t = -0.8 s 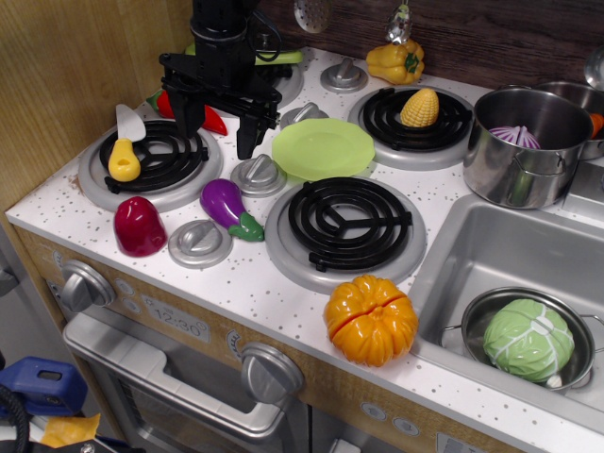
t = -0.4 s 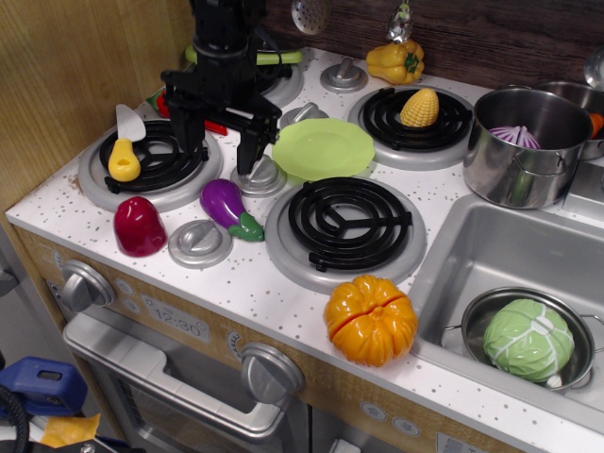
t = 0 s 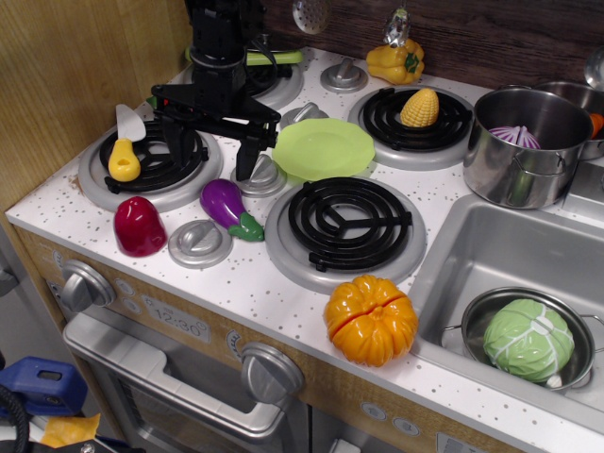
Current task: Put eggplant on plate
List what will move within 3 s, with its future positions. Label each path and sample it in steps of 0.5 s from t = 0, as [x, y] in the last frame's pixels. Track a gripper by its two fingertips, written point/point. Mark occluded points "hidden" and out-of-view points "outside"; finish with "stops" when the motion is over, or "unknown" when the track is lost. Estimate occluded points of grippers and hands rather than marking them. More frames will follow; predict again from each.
purple toy eggplant: [229, 209] [229, 209] [229, 209] [233, 216] [248, 208] [280, 179] [313, 150]
black robot gripper: [180, 166]/[242, 181] [185, 195]/[249, 205] [193, 208]/[256, 213] [201, 212]/[257, 216] [217, 200]/[271, 203] [249, 166]/[303, 169] [280, 132]/[336, 135]

